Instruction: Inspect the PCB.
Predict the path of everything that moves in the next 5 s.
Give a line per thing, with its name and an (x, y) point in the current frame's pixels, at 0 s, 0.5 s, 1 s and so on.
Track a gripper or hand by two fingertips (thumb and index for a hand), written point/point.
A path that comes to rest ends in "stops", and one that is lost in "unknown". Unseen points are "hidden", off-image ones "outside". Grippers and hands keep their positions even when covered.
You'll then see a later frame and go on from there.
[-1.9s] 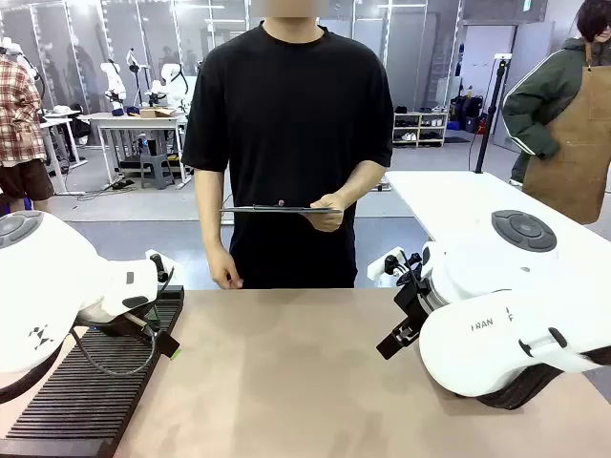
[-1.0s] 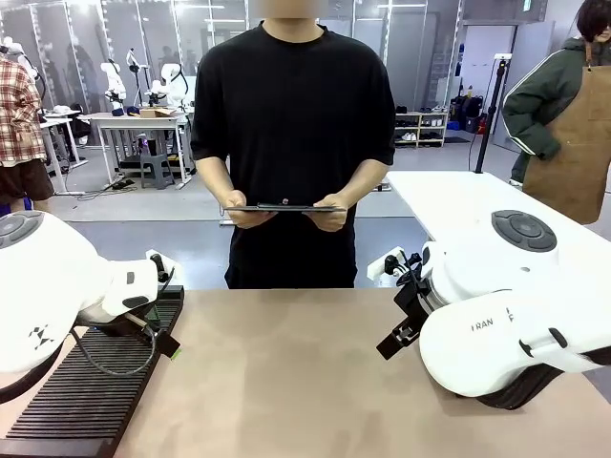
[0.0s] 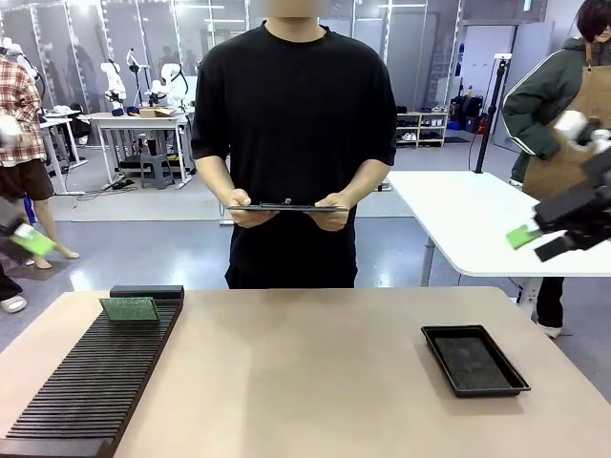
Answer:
robot's left gripper: (46, 253)/(30, 260) outside outside (7, 232)/outside (33, 255)/(43, 219) (35, 257)/(60, 221) (52, 268)/(77, 232) (93, 304)/(108, 270) (103, 314)/(113, 283) (119, 315)/(122, 304) (117, 311)/(117, 311)
robot's right gripper: (539, 258)/(513, 244) (595, 277)/(572, 254) stops

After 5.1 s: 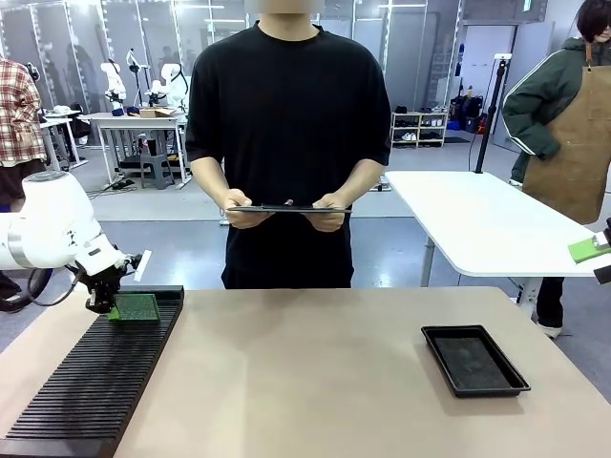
green circuit board: (132, 307) (129, 289) (125, 268) (140, 262) (160, 261) (172, 268) stops
clipboard with paper: (288, 209) (289, 210) (290, 211) (289, 211) (289, 212) (291, 213) (291, 206) (300, 200) (314, 194) (316, 196) (311, 199)
pink pen: (288, 202) (289, 203) (290, 205) (290, 206) (290, 206) (292, 207) (291, 199) (302, 192) (316, 186) (316, 188) (310, 192)
hand on the left: (249, 203)/(272, 214) (250, 204)/(272, 215) (250, 205)/(273, 216) (244, 207)/(266, 218) (237, 209)/(257, 220) (230, 214)/(248, 223) (235, 210)/(257, 217) (223, 214)/(247, 221) (194, 228)/(221, 237) (181, 235)/(206, 245) (173, 251)/(190, 252)
hand on the right: (314, 204)/(302, 214) (315, 205)/(303, 214) (317, 206)/(304, 215) (317, 206)/(306, 217) (317, 205)/(309, 218) (318, 204)/(310, 219) (318, 200)/(304, 212) (328, 194)/(309, 207) (343, 190)/(321, 203) (341, 191)/(324, 202) (331, 191)/(314, 204)
robot's left gripper: (116, 313)/(117, 311) (115, 311)/(115, 310) (107, 282)/(107, 282) (136, 279)/(136, 278) (165, 277)/(165, 278) (175, 282)/(175, 283) stops

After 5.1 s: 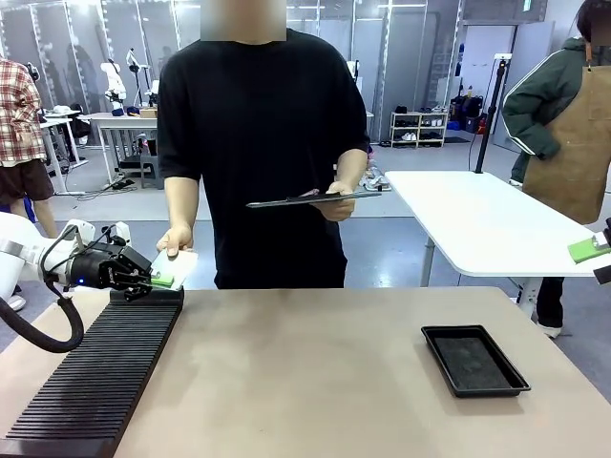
green circuit board: (172, 268) (172, 268) (184, 262) (220, 223) (259, 176) (288, 174) (298, 172) (298, 164) (302, 166) (305, 161) (337, 165)
clipboard with paper: (310, 199) (307, 203) (304, 215) (301, 223) (294, 219) (290, 209) (288, 204) (289, 205) (294, 206) (301, 209) (318, 217)
pink pen: (309, 193) (306, 198) (302, 210) (299, 220) (293, 216) (290, 203) (289, 198) (289, 199) (294, 200) (301, 203) (317, 213)
hand on the left: (172, 254)/(187, 254) (172, 254)/(187, 254) (185, 246)/(190, 249) (214, 207)/(211, 218) (238, 165)/(249, 179) (267, 164)/(276, 174) (272, 162)/(284, 170) (277, 158)/(285, 161) (279, 160)/(288, 163) (280, 157)/(288, 161) (318, 164)/(321, 173)
hand on the right: (329, 191)/(312, 204) (326, 195)/(312, 209) (326, 205)/(319, 220) (329, 212)/(325, 230) (325, 210)/(320, 226) (322, 204)/(312, 215) (321, 201)/(309, 211) (322, 200)/(314, 211) (326, 201)/(318, 212) (333, 204)/(325, 215) (347, 210)/(341, 224)
robot's left gripper: (174, 283)/(174, 284) (174, 283)/(174, 284) (172, 270)/(174, 294) (170, 267)/(173, 296) (159, 263)/(163, 294) (161, 264)/(165, 296) (161, 264)/(165, 296) (146, 249)/(150, 282) (40, 231)/(41, 267) outside outside

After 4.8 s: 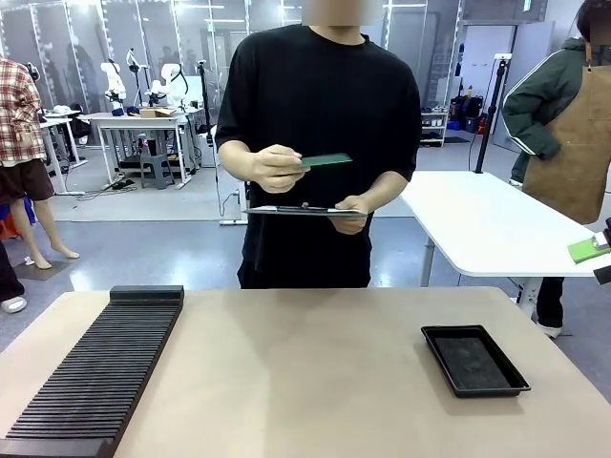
green circuit board: (319, 161) (364, 171) (383, 188) (376, 214) (375, 228) (379, 224) (379, 221) stops
clipboard with paper: (305, 211) (337, 227) (343, 231) (342, 236) (348, 239) stops
pink pen: (305, 205) (335, 224) (342, 229) (341, 234) (345, 237) stops
hand on the left: (299, 155)/(302, 162) (347, 178)/(349, 189) (370, 183)/(371, 192) (367, 206)/(361, 220) (368, 217)/(357, 236) (373, 213)/(363, 232) (374, 210)/(364, 230) stops
hand on the right: (337, 206)/(328, 218) (363, 217)/(359, 234) (362, 221)/(356, 239) (361, 221)/(357, 239) (367, 220)/(364, 237) (377, 217)/(374, 236) (380, 217)/(377, 236) (382, 217)/(379, 236) stops
robot's right gripper: (595, 279)/(571, 255) (595, 279)/(571, 255) (595, 279)/(571, 255) (595, 279)/(571, 255) (580, 285)/(555, 251) (467, 271)/(448, 217) (401, 246)/(392, 188) (364, 231)/(364, 199) (360, 220)/(360, 212) (361, 220)/(361, 218) (362, 226)/(362, 225)

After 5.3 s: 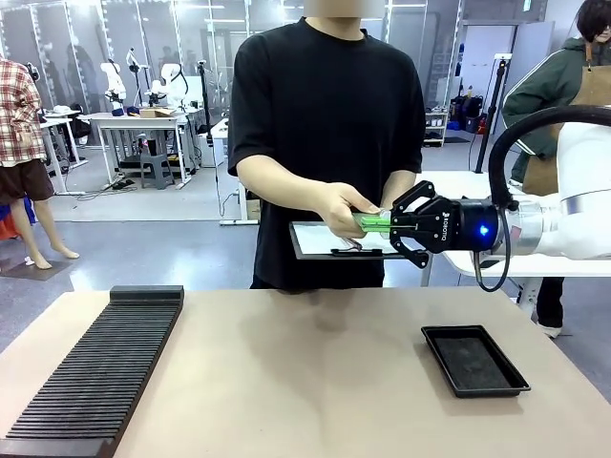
green circuit board: (384, 222) (384, 222) (384, 222) (384, 222) (384, 222) (386, 223) (426, 243) (457, 280) (465, 316) (463, 331) (462, 343)
clipboard with paper: (352, 240) (351, 241) (349, 243) (344, 246) (329, 248) (316, 245) (307, 236) (311, 225) (317, 217) (314, 217) (316, 211)
pink pen: (349, 240) (349, 242) (347, 244) (344, 247) (329, 247) (314, 243) (305, 230) (311, 209) (319, 188) (308, 185) (305, 179)
hand on the left: (378, 211)/(367, 231) (378, 211)/(367, 231) (374, 206)/(366, 235) (349, 192)/(359, 251) (318, 212)/(336, 246) (314, 231)/(311, 244) (313, 231)/(304, 237) (317, 210)/(313, 218) (322, 186)/(323, 199) (312, 180)/(311, 195) (309, 177)/(308, 192)
hand on the right: (385, 219)/(382, 237) (384, 219)/(381, 237) (378, 220)/(376, 238) (365, 223)/(366, 239) (347, 227)/(352, 239) (338, 225)/(344, 238) (337, 220)/(342, 235) (341, 213)/(341, 228) (346, 208)/(341, 223) (345, 209)/(342, 223) (345, 204)/(338, 217)
robot's right gripper: (362, 225)/(362, 224) (362, 225)/(362, 224) (362, 225)/(362, 224) (362, 225)/(362, 224) (362, 225)/(362, 224) (362, 225)/(362, 224) (412, 258)/(412, 256) (462, 314)/(461, 313) (461, 349)/(460, 349) (461, 360)/(460, 360) (466, 371)/(451, 365)

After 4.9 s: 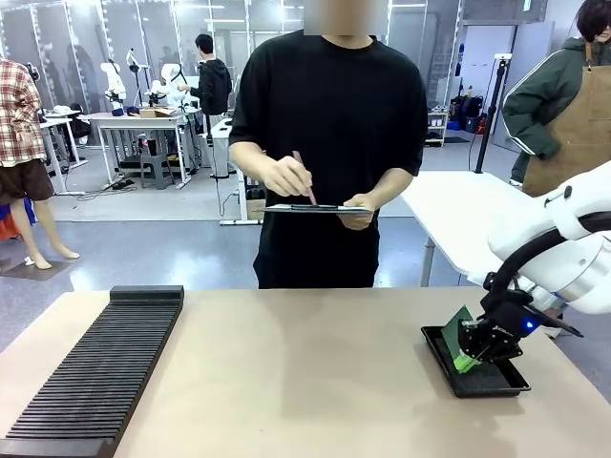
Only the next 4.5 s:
green circuit board: (461, 339) (464, 362) stops
clipboard with paper: (316, 209) (318, 219) (303, 222) (314, 226) (323, 227) (321, 226) (302, 227) (296, 226) (308, 221) (330, 229)
pink pen: (305, 178) (304, 183) (282, 190) (271, 190) (247, 189) (242, 190) (258, 188) (275, 195) (296, 216) (325, 222)
hand on the left: (309, 177)/(308, 191) (309, 181)/(308, 195) (287, 187)/(286, 200) (278, 187)/(276, 200) (252, 188)/(254, 195) (248, 187)/(251, 197) (265, 186)/(263, 197) (285, 193)/(277, 203) (309, 212)/(295, 216) (329, 219)/(322, 224)
hand on the right: (345, 203)/(337, 216) (346, 207)/(342, 223) (332, 209)/(332, 227) (337, 211)/(340, 227) (340, 212)/(343, 228) (337, 211)/(341, 228) (327, 213)/(328, 230) (326, 213)/(323, 229) (336, 208)/(329, 220) (351, 214)/(349, 232)
robot's right gripper: (463, 369)/(454, 366) (480, 370)/(444, 356) (493, 361)/(453, 348) (498, 359)/(456, 346) (498, 360)/(456, 347) (498, 359)/(456, 346) (555, 316)/(516, 289) outside outside outside

